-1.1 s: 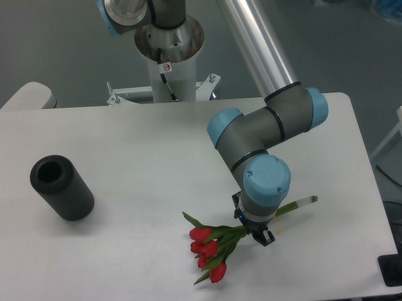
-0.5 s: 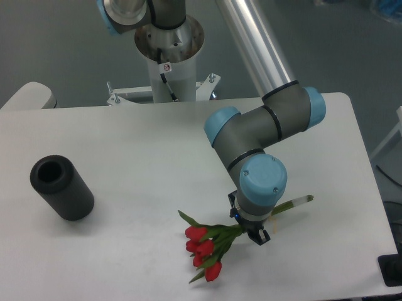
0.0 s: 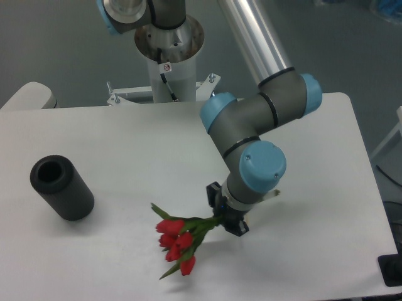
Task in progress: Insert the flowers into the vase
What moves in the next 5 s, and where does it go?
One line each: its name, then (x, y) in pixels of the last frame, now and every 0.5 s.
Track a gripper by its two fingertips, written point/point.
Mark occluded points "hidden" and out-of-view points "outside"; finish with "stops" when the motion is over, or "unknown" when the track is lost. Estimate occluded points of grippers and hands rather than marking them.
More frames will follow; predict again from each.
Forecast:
bouquet of red tulips: (200, 230) (151, 227) (103, 225) (55, 221) (15, 187) (3, 147) (3, 127) (5, 127) (11, 135) (18, 159) (25, 166)
gripper: (217, 220)/(215, 218) (170, 217)/(168, 215) (119, 218)/(118, 216) (78, 224)/(77, 222) (30, 198)/(28, 193) (4, 162)/(2, 157) outside (7, 145)/(5, 138) (18, 152)/(17, 141) (36, 170)/(33, 155) (64, 184)/(55, 149)

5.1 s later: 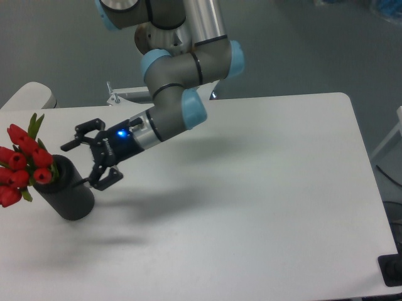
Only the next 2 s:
gripper: (73, 186)/(63, 151) (127, 195)/(109, 162) (197, 221)/(172, 191) (252, 234)/(225, 208) (276, 239)/(249, 214)

